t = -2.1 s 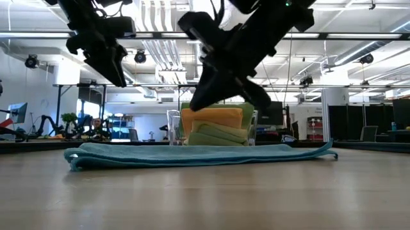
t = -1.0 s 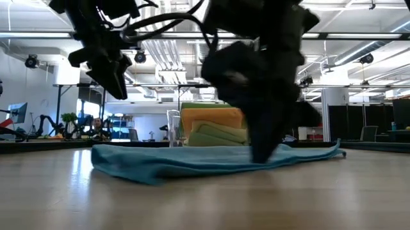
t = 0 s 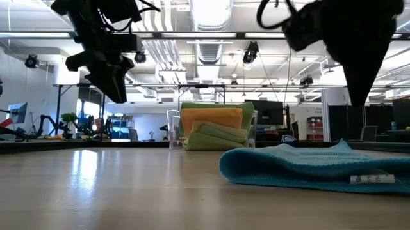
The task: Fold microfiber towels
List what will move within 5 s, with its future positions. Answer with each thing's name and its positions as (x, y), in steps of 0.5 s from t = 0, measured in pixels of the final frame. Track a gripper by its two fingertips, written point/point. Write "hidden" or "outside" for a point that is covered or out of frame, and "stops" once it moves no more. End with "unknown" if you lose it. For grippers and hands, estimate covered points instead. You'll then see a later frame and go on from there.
blue microfiber towel: (324, 168) (324, 168) (324, 168) (324, 168) (324, 168) (324, 168) (318, 170) (309, 174) (300, 177) (247, 177) (209, 177)
robot's left gripper: (124, 101)/(120, 103) (124, 101)/(119, 103) (142, 92)/(138, 88) (202, 77)/(202, 72) (241, 90)/(242, 85) (272, 119)/(276, 116) (260, 156)/(263, 157) (232, 176)/(241, 172) (191, 200)/(206, 198) (181, 135)/(190, 131) (168, 105)/(167, 100)
robot's right gripper: (358, 108)/(358, 108) (406, 80)/(405, 80) outside/(409, 104) (342, 70)/(343, 72) (321, 49)/(323, 51) (320, 51)/(322, 54) (321, 53)/(323, 55) (322, 55)/(324, 57) (323, 56)/(324, 58) (331, 54)/(332, 56) (338, 41)/(339, 44)

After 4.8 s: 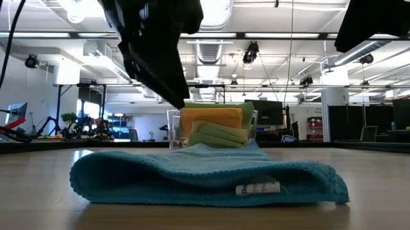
blue microfiber towel: (209, 177) (209, 177) (209, 177) (209, 177) (209, 177) (209, 177) (212, 177) (224, 175) (233, 157) (230, 137) (225, 132)
robot's left gripper: (180, 109)/(184, 102) (146, 82)/(130, 75) (131, 68)/(111, 61) (138, 41)/(120, 28) (123, 91)/(92, 89) (127, 120)/(88, 123) (129, 168)/(87, 186) (143, 177)/(111, 196) (141, 183)/(138, 184) (144, 77)/(143, 77) outside
robot's right gripper: (338, 49)/(339, 52) (339, 15)/(340, 20) outside outside/(303, 8) (291, 7)/(271, 37) (305, 36)/(270, 73) (328, 161)/(284, 160) (324, 188)/(298, 182) (309, 186)/(308, 185) (312, 66)/(312, 66) outside

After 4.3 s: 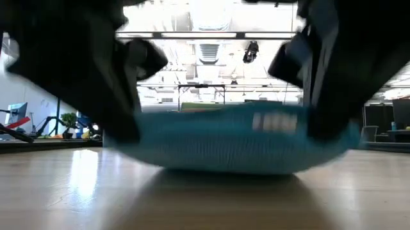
blue microfiber towel: (232, 139) (227, 134) (222, 129) (217, 125) (220, 130) (223, 135) (224, 139) (226, 144) (227, 144) (226, 139) (224, 147)
robot's left gripper: (136, 143)/(135, 143) (143, 37)/(142, 36) outside (179, 68)/(179, 67) (187, 99)/(188, 99) (190, 100)/(190, 100) (188, 107)/(189, 107) (159, 97)/(160, 96) (155, 74)/(155, 72) (149, 80)/(149, 78) (149, 81)/(149, 79)
robot's right gripper: (319, 142)/(319, 142) outside outside (263, 67)/(263, 67) (266, 102)/(266, 102) (271, 96)/(271, 96) (275, 96)/(275, 96) (267, 106)/(267, 106) (257, 117)/(257, 117) (252, 101)/(252, 101) (249, 104)/(250, 104)

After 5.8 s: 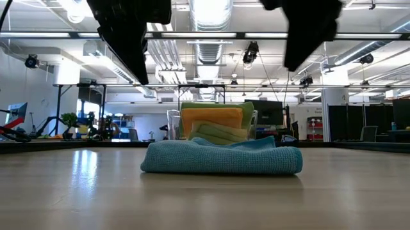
blue microfiber towel: (222, 157) (222, 157) (222, 157) (222, 157) (224, 157) (225, 157) (223, 157) (219, 157) (214, 155) (209, 154) (201, 131)
robot's left gripper: (146, 83)/(146, 81) (134, 93)/(133, 88) (152, 60)/(140, 47) (167, 122)/(152, 121) (164, 166)/(149, 175) (164, 175)/(160, 178) (161, 171)/(160, 171) (158, 171)/(157, 171) (158, 162)/(158, 162) (156, 157)/(156, 157) (142, 91)/(142, 91)
robot's right gripper: (286, 69)/(289, 72) (333, 64)/(333, 70) (326, 67)/(324, 75) (300, 86)/(290, 90) (285, 101)/(279, 104) (305, 103)/(295, 109) (294, 113)/(287, 119) (282, 112)/(273, 120) (282, 183)/(266, 175) (263, 173)/(263, 172) (233, 91)/(233, 92)

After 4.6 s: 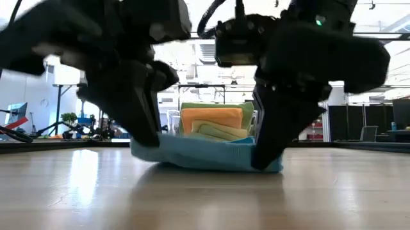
blue microfiber towel: (208, 153) (200, 125) (192, 97) (184, 69) (195, 70) (202, 80) (211, 87) (214, 94) (212, 101) (212, 106) (213, 107)
robot's left gripper: (155, 147)/(155, 147) (141, 77)/(141, 77) (150, 28)/(150, 28) (165, 27)/(165, 27) (178, 44)/(178, 45) (189, 57)/(189, 57) (193, 65)/(193, 65) (197, 72)/(197, 72) (195, 75)/(195, 75) (195, 95)/(195, 95) (196, 95)/(196, 95)
robot's right gripper: (260, 166)/(260, 166) (231, 79)/(231, 80) (197, 32)/(197, 32) (190, 25)/(190, 25) (195, 34)/(195, 34) (206, 53)/(206, 53) (211, 61)/(211, 61) (215, 71)/(215, 71) (218, 86)/(218, 86) (226, 94)/(226, 94) (232, 99)/(232, 99)

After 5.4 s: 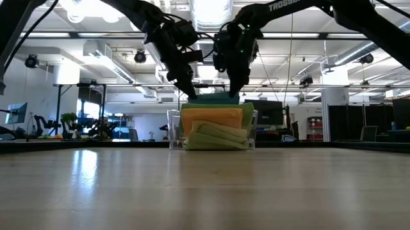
robot's left gripper: (192, 99)/(191, 99) (193, 99)/(193, 99) (191, 100)/(191, 101) (190, 102)/(190, 102) (191, 99)/(190, 100) (183, 79)/(182, 80) (172, 84)/(171, 84) (169, 88)/(169, 89) (169, 88)/(169, 89) (168, 89)/(168, 90) (167, 90)/(166, 91)
robot's right gripper: (234, 99)/(234, 99) (240, 104)/(240, 104) (239, 104)/(239, 104) (238, 105)/(239, 106) (239, 95)/(240, 99) (231, 86)/(233, 90) (218, 97)/(220, 100) (221, 117)/(223, 119) (204, 94)/(206, 97) (201, 116)/(203, 119) (202, 108)/(205, 111)

